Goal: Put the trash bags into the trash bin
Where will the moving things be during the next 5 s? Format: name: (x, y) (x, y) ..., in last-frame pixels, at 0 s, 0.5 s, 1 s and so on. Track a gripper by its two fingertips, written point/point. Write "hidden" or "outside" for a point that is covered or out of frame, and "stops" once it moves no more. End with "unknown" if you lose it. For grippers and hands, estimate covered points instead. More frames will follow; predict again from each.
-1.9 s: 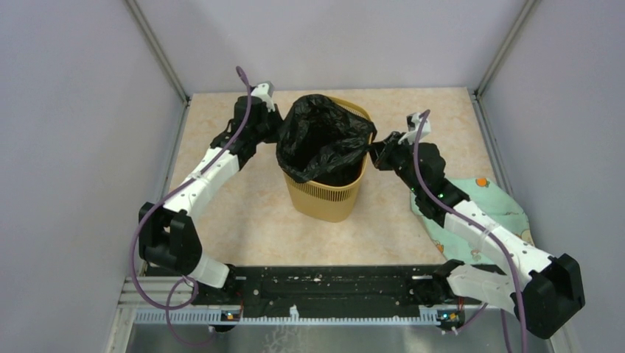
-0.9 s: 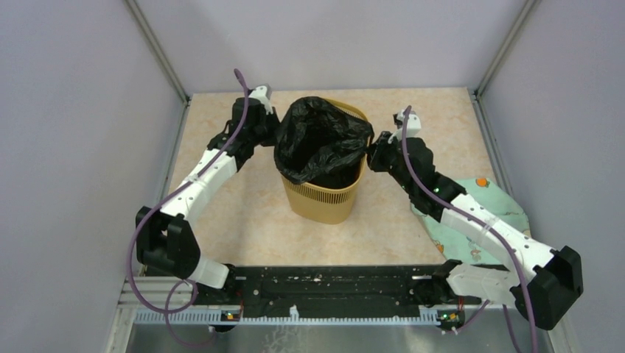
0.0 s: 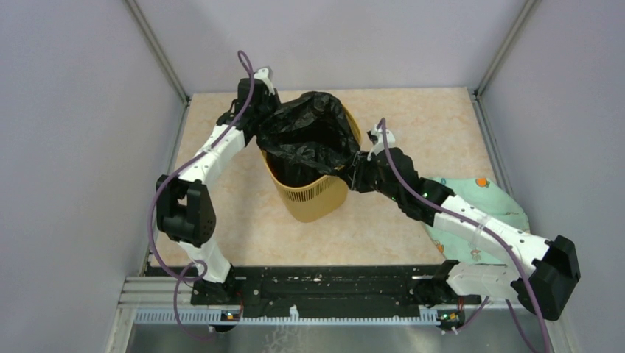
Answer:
black trash bag: (309, 138) (307, 146) (311, 148) (316, 151) (324, 154) (325, 156) (325, 156) (325, 156) (322, 156) stops
yellow trash bin: (312, 159) (312, 166) (316, 168) (321, 170) (326, 173) stops
robot's left gripper: (288, 117)/(289, 116) (288, 123)/(289, 122) (289, 127)/(290, 127) (294, 129)/(296, 129) (299, 129)/(301, 129) stops
robot's right gripper: (341, 174)/(347, 174) (345, 183)/(363, 180) (352, 179)/(374, 174) (363, 179)/(382, 176) (375, 172)/(392, 169) (366, 163)/(378, 157) (326, 183)/(335, 174) (318, 186)/(327, 177) (316, 191)/(316, 191) (315, 197)/(318, 192) (310, 199)/(313, 195)

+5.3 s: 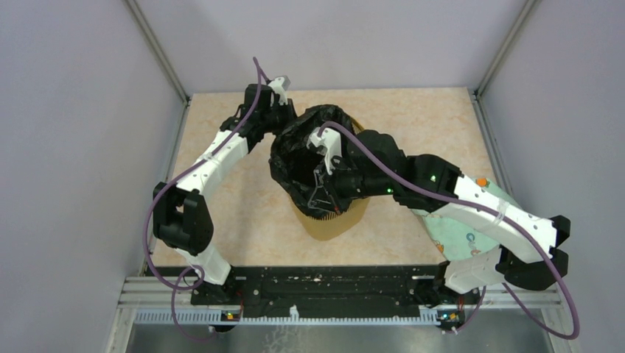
black trash bag: (316, 159) (316, 159) (316, 159) (320, 151) (323, 150) (326, 150) (329, 151) (333, 151) (334, 151) stops
yellow trash bin: (329, 175) (332, 173) (335, 170) (341, 164) stops
robot's right gripper: (309, 203)/(309, 203) (315, 214)/(315, 214) (324, 215)/(324, 215) (337, 208)/(339, 207) (348, 206)/(351, 205) (346, 210)/(362, 199) (357, 185)/(374, 174) (362, 129)/(373, 125) (356, 128)/(363, 125) (358, 127)/(361, 127) (372, 118)/(372, 118)

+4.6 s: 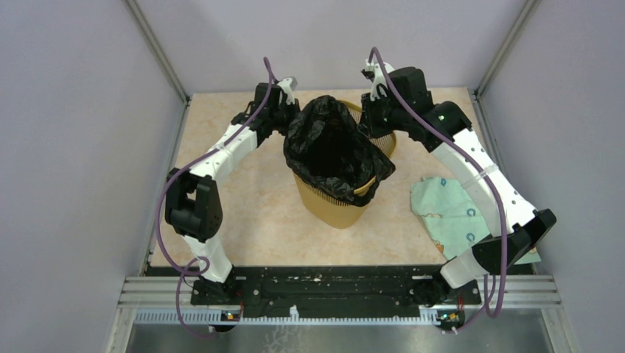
black trash bag: (334, 151) (338, 148) (344, 147) (347, 145) (349, 144) (344, 145) (341, 146) stops
robot's right gripper: (359, 127)/(360, 127) (372, 117)/(372, 117) (386, 114)/(386, 114) (392, 111)/(392, 111) (399, 113)/(399, 113) (393, 114)/(393, 114) (372, 109)/(372, 109) (378, 110)/(382, 111) (387, 111)/(403, 112) (389, 129)/(404, 129) (393, 142)/(396, 141)

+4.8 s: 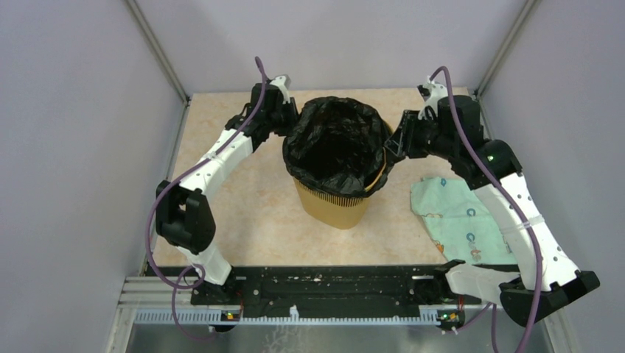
black trash bag: (338, 146) (339, 147) (340, 148) (339, 149) (337, 149) (332, 147) (329, 145) (326, 144) (324, 143) stops
yellow trash bin: (339, 164) (340, 163) (341, 163) (338, 161) (335, 160) (332, 159) (329, 159) (327, 158) stops
robot's left gripper: (301, 127)/(305, 127) (302, 128)/(306, 128) (305, 129)/(305, 129) (303, 134)/(303, 134) (299, 140)/(299, 140) (275, 126)/(284, 124) (271, 107)/(284, 107) (267, 109)/(281, 113) (273, 120)/(286, 124) (275, 124)/(282, 126) (277, 121)/(277, 121)
robot's right gripper: (386, 142)/(396, 142) (401, 143)/(401, 143) (393, 149)/(393, 149) (389, 149)/(389, 149) (384, 151)/(384, 151) (385, 148)/(385, 148) (369, 134)/(369, 134) (358, 125)/(359, 125) stops

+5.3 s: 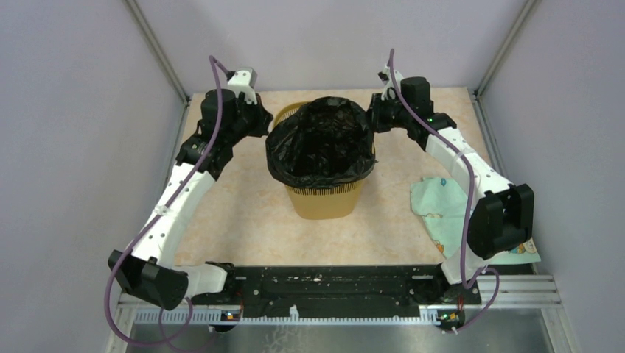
robot's left gripper: (271, 116)/(271, 116) (263, 121)/(276, 122) (264, 134)/(278, 137) (274, 140)/(274, 140) (269, 127)/(269, 127) (267, 113)/(267, 113) (272, 105)/(272, 105) (278, 107)/(278, 107) (280, 127)/(280, 127) (280, 155)/(280, 155) (280, 156)/(280, 156)
robot's right gripper: (358, 123)/(359, 123) (358, 124)/(359, 124) (357, 124)/(359, 124) (358, 125)/(359, 125) (358, 125)/(360, 125) (358, 124)/(360, 124) (355, 124)/(356, 124) (353, 132)/(353, 132) (352, 132)/(353, 132) (358, 128)/(364, 128) (371, 118)/(385, 119)

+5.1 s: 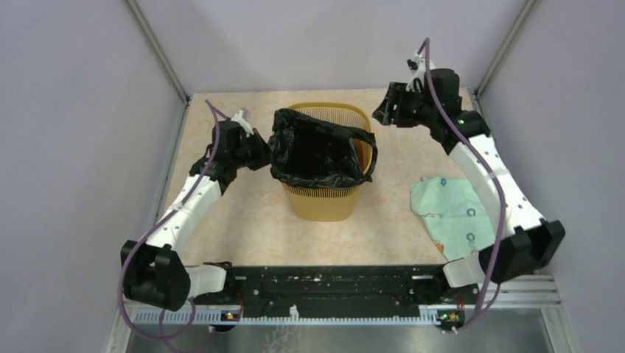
black trash bag: (318, 151) (318, 149) (318, 149) (321, 146) (325, 141) stops
robot's left gripper: (280, 155)/(280, 155) (280, 148)/(280, 148) (280, 148)/(280, 148) (282, 144)/(282, 144) (284, 139)/(284, 139) (283, 133)/(283, 133) (286, 131)/(286, 131) (288, 130)/(288, 130) (291, 125)/(291, 125) (282, 130)/(282, 130) (255, 130)/(264, 127)
robot's right gripper: (375, 114)/(389, 114) (366, 131)/(381, 124) (364, 134)/(376, 128) (372, 118)/(372, 118) (373, 113)/(373, 113) (378, 110)/(378, 110) (385, 111)/(385, 111) (378, 113)/(378, 113) (368, 113)/(368, 113) (368, 116)/(368, 116) (367, 118)/(367, 118)

